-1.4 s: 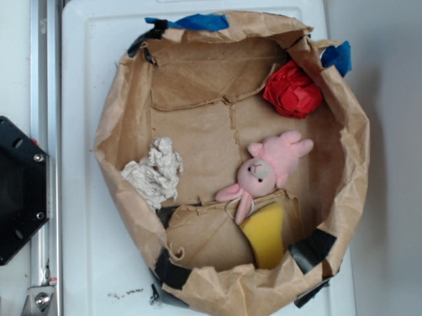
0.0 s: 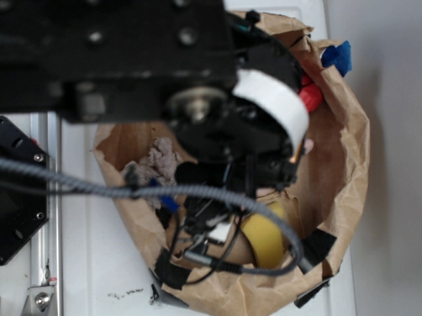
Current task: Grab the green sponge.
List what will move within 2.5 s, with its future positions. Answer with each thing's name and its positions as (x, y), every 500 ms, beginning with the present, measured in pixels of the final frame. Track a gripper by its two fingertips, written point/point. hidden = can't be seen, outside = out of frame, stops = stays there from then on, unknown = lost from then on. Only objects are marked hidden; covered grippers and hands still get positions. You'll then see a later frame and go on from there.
yellow-green sponge: (265, 235) (265, 235) (265, 235) (267, 237) (274, 233) (272, 207)
pink plush bunny: (266, 169) (266, 169) (266, 169) (265, 166) (253, 161) (236, 156)
robot's right gripper: (247, 121)/(225, 196) (262, 131)/(244, 194) (274, 180)/(248, 235) (279, 192)/(254, 243) (276, 195)/(258, 239) (267, 143)/(254, 191)

